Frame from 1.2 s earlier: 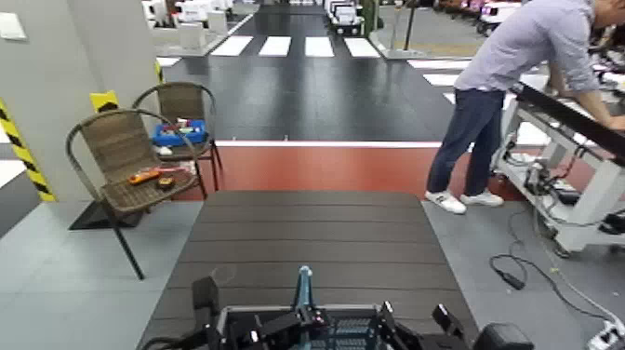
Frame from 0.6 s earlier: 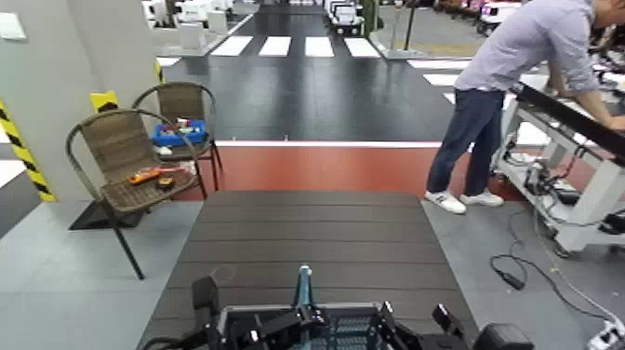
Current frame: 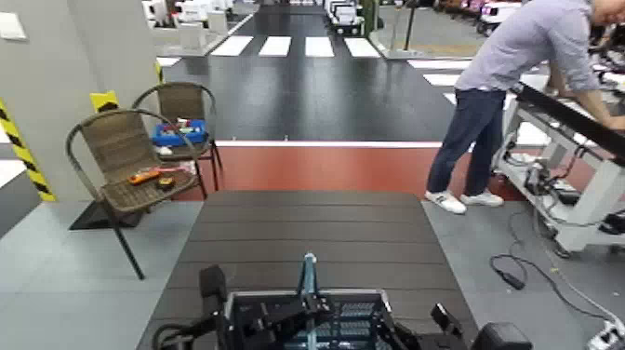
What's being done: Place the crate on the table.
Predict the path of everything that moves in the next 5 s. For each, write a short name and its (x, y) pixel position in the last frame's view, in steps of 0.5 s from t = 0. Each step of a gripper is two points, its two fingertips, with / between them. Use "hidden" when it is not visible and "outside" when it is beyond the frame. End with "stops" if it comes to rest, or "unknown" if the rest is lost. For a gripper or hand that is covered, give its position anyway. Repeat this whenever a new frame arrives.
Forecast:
blue plastic crate with handle: (308, 336) (317, 323) (326, 306) (331, 294) stops
robot's left gripper: (330, 305)/(330, 304) (341, 284)/(341, 284) (349, 261)/(349, 261) (354, 246)/(354, 246) (354, 244)/(354, 243) (354, 245)/(354, 244) (347, 248)/(350, 233) (327, 250)/(330, 229) (287, 244)/(298, 226) (233, 248)/(260, 238) (212, 277)/(250, 276)

